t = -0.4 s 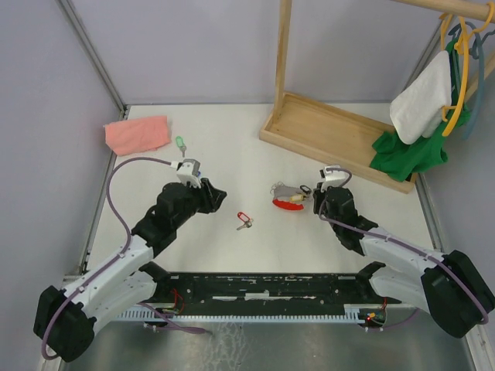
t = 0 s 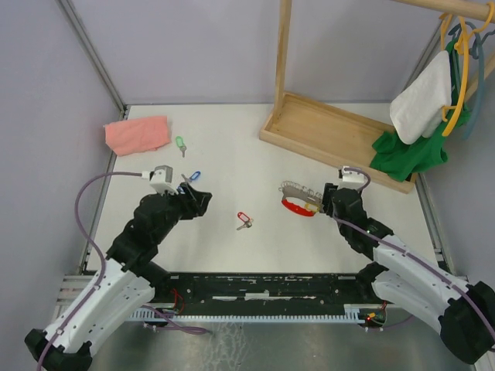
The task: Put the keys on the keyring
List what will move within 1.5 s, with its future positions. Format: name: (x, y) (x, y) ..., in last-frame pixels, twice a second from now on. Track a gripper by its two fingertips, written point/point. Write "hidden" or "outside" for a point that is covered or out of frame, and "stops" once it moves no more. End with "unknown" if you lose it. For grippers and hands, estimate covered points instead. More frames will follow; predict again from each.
robot's left gripper: (195, 195)/(209, 193) (156, 196)/(174, 194) (153, 202)/(174, 202) (157, 203)/(179, 203)
robot's right gripper: (325, 196)/(343, 197) (351, 188)/(382, 191) (363, 200)/(396, 199) (363, 203)/(396, 201)

